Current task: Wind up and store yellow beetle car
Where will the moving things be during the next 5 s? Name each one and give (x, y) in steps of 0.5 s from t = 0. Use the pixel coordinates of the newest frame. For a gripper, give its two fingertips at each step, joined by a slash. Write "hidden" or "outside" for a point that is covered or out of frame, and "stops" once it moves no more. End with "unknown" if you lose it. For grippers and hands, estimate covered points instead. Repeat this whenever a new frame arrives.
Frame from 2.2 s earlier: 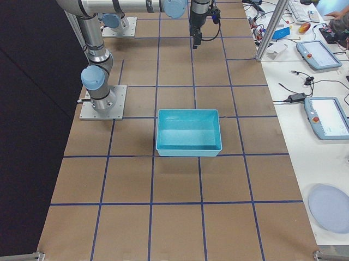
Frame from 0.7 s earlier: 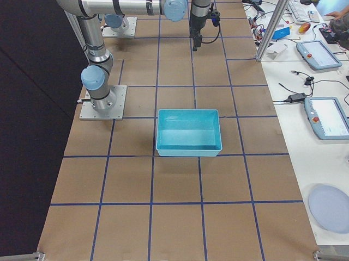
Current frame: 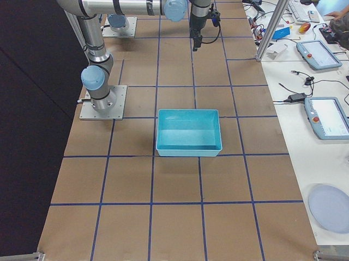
robot's left gripper: (202, 4)/(193, 8) (202, 13)/(191, 16) (201, 18)/(191, 20) (200, 19)/(191, 21) (199, 20)/(193, 21) (201, 20)/(196, 21) (202, 26)/(196, 27) (201, 30)/(195, 30) stops

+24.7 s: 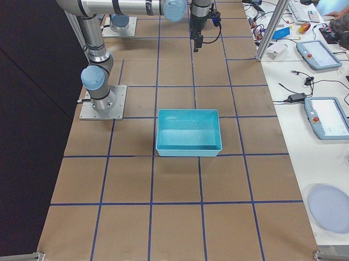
yellow beetle toy car: hidden hidden hidden hidden (201, 32) (202, 38) (203, 44) (203, 48) (204, 53) stops
robot's left gripper: (199, 17)/(194, 17) (200, 16)/(192, 17) (204, 8)/(193, 9) outside/(192, 0) outside outside stops

